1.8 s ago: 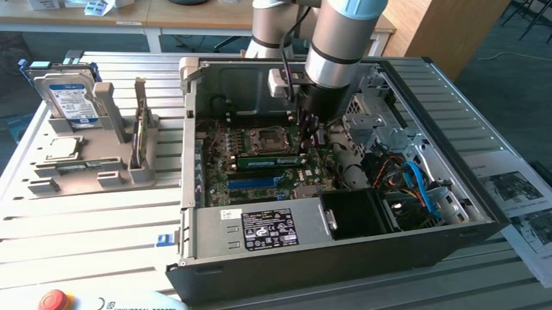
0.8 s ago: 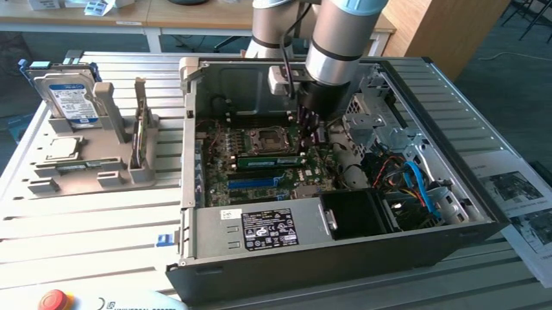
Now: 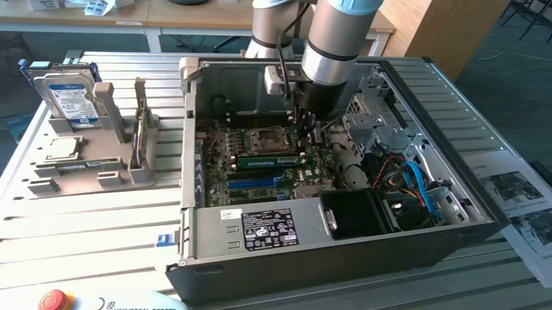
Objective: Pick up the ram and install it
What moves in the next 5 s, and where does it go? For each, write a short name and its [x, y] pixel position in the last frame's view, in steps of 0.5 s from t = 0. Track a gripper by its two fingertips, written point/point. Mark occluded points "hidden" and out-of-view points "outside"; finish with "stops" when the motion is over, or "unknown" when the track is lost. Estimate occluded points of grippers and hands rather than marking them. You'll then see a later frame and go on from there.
gripper: [298, 150]/[298, 151] [293, 151]/[293, 151] [289, 151]/[289, 151] [285, 151]/[285, 152] [281, 152]/[281, 152] [276, 152]/[276, 152] [271, 153]/[271, 153] stops

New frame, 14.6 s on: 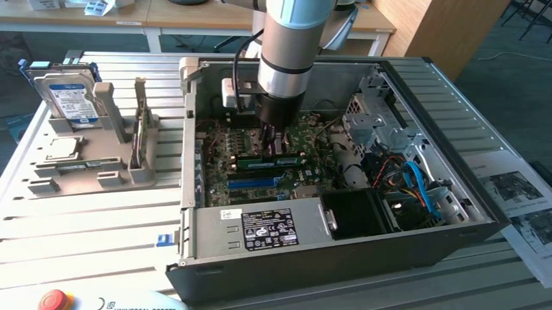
gripper: [266, 161]/[266, 161] [266, 160]/[266, 160] [266, 159]/[266, 159] [264, 159]/[264, 159] [257, 159]/[257, 160] stops

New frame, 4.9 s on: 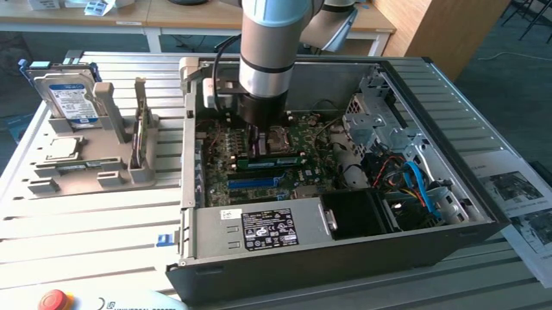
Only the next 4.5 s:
gripper: [253, 161]/[253, 161] [253, 161]/[253, 161] [253, 161]/[253, 162] [253, 162]/[253, 162] [253, 162]/[253, 162] [253, 162]/[253, 162] [253, 160]/[253, 160] [254, 155]/[254, 155] [254, 151]/[254, 151] [254, 146]/[254, 147]

